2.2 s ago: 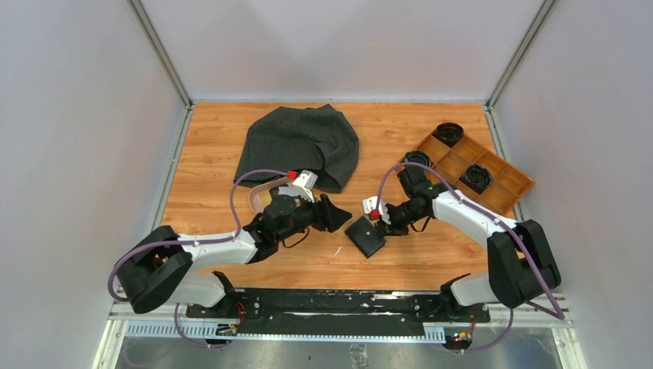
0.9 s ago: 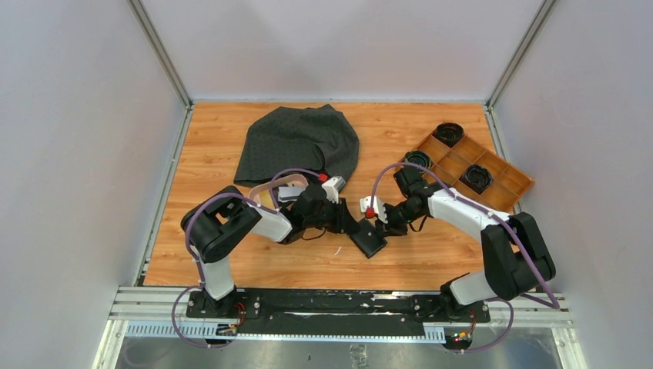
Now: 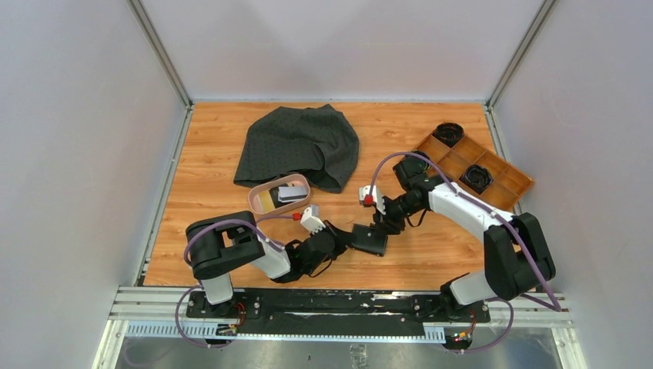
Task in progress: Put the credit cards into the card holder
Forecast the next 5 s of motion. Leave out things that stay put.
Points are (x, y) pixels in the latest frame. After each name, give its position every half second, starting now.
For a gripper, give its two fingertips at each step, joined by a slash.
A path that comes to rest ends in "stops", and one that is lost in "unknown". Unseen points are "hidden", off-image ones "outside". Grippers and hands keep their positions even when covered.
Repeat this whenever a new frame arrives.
black card holder: (368, 240) (368, 240) (368, 240) (368, 240) (368, 240) (368, 240) (368, 240) (367, 241) (361, 245) (354, 252) (353, 253)
robot's left gripper: (353, 233)/(353, 233) (341, 234)/(347, 233) (310, 215)/(332, 221) (307, 214)/(328, 237) (331, 222)/(345, 248) (353, 215)/(361, 240) (361, 214)/(367, 233) (359, 220)/(366, 234) (346, 235)/(352, 240) (329, 228)/(343, 245) (329, 231)/(337, 252)

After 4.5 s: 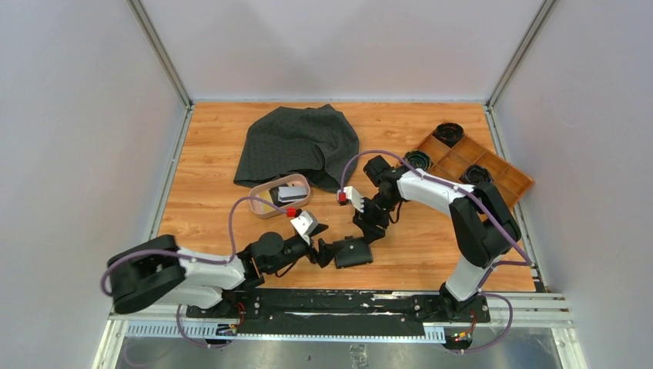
robot's left gripper: (329, 227)/(344, 244) (329, 231)/(337, 252) (343, 232)/(347, 244) (347, 232)/(350, 240) (349, 236)/(349, 236) (348, 234)/(348, 234) (349, 243)/(349, 243) (349, 247)/(349, 247) (349, 249)/(349, 249) (343, 249)/(343, 249) (341, 250)/(341, 250)

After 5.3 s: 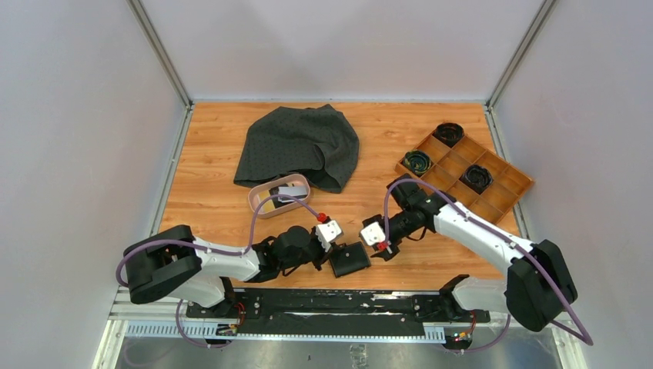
robot's right gripper: (371, 256)/(359, 237) (365, 266)/(352, 249) stops

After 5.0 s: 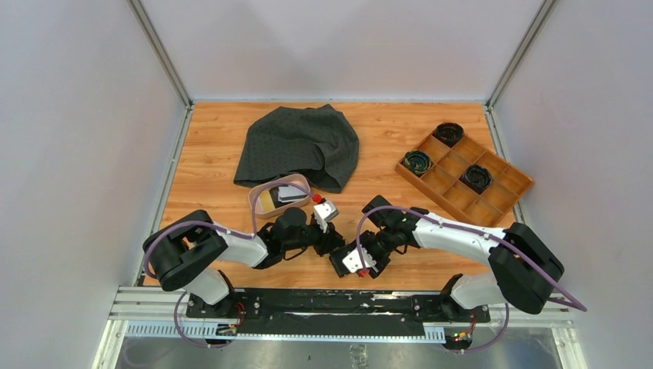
robot's left gripper: (343, 238)/(345, 242) (343, 238)/(344, 240) (343, 238)/(344, 239) (344, 239)/(344, 239) (345, 241)/(345, 241) (347, 244)/(347, 244) (352, 247)/(352, 247) stops

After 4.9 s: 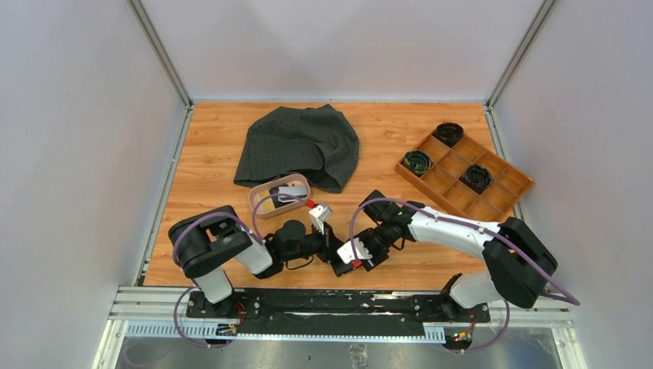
robot's left gripper: (352, 250)/(352, 250) (351, 251)/(351, 251) (352, 252)/(352, 252) (351, 254)/(351, 254) (350, 254)/(350, 254) (350, 254)/(350, 254) (350, 258)/(350, 258) (344, 257)/(349, 258) (328, 239)/(342, 247) (280, 180)/(305, 187) (246, 157)/(271, 159)
robot's right gripper: (365, 264)/(356, 251) (365, 264)/(356, 251) (365, 264)/(356, 251) (365, 264)/(356, 251) (365, 264)/(356, 251) (365, 264)/(356, 251) (365, 264)/(356, 252) (367, 268)/(354, 250) (372, 258)/(360, 235) (396, 205)/(406, 174) (416, 161)/(442, 137)

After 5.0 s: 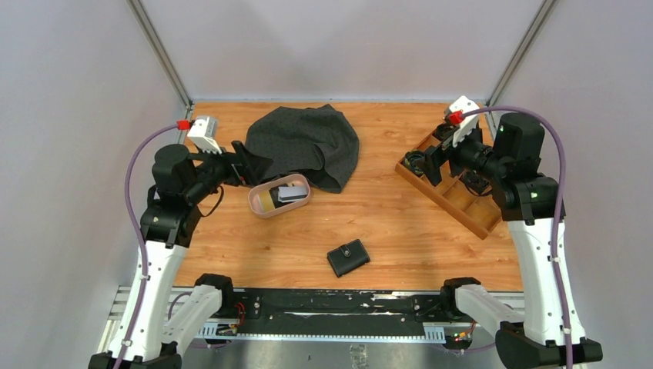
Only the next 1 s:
robot's left gripper: (246, 157)/(271, 159) (244, 161)/(269, 167) (241, 165)/(267, 173)

